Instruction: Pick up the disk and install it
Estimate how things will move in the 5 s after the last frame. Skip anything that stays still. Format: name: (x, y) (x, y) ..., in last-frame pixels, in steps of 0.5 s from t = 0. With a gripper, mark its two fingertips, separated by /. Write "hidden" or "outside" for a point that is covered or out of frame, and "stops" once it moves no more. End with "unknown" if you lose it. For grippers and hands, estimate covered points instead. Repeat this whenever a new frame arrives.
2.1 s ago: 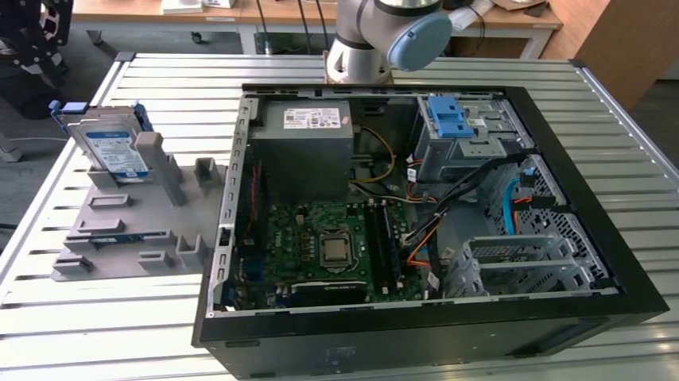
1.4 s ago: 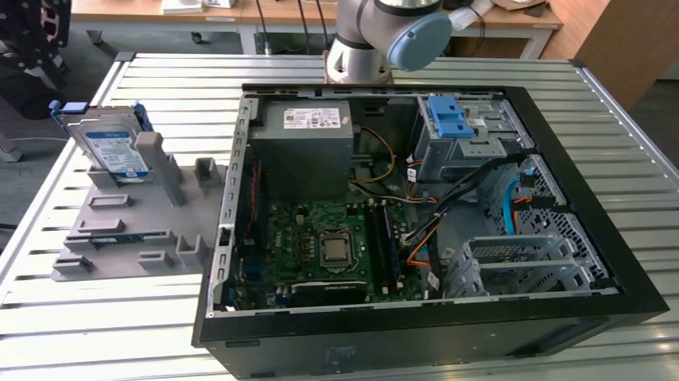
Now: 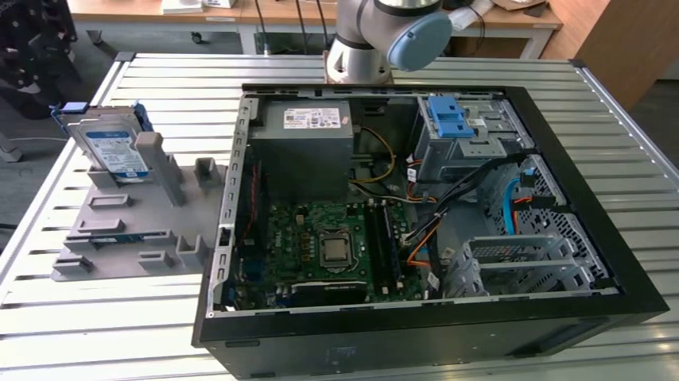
gripper: (74, 88)/(55, 108) (77, 85)/(53, 114) (76, 88)/(56, 118) (77, 89)/(60, 119) (77, 92)/(60, 122) (82, 94)/(65, 124) (83, 96)/(66, 126) (85, 98)/(68, 127) (85, 101)/(69, 129) (86, 106)/(72, 131) (87, 111)/(75, 133)

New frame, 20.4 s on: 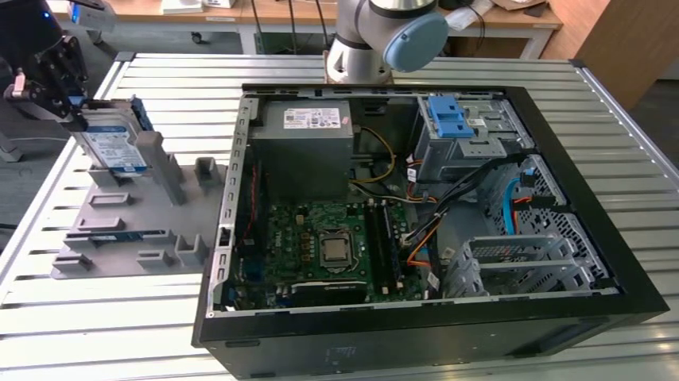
hard disk in blue caddy: (110, 137) (109, 135) (108, 134) (108, 132) (107, 131) (106, 130) (105, 129) stops
gripper: (88, 121)/(81, 134) (88, 120)/(81, 133) (86, 119)/(79, 131) (86, 117)/(78, 130) (84, 116)/(77, 128) (83, 114)/(76, 127) (82, 112)/(75, 125) stops

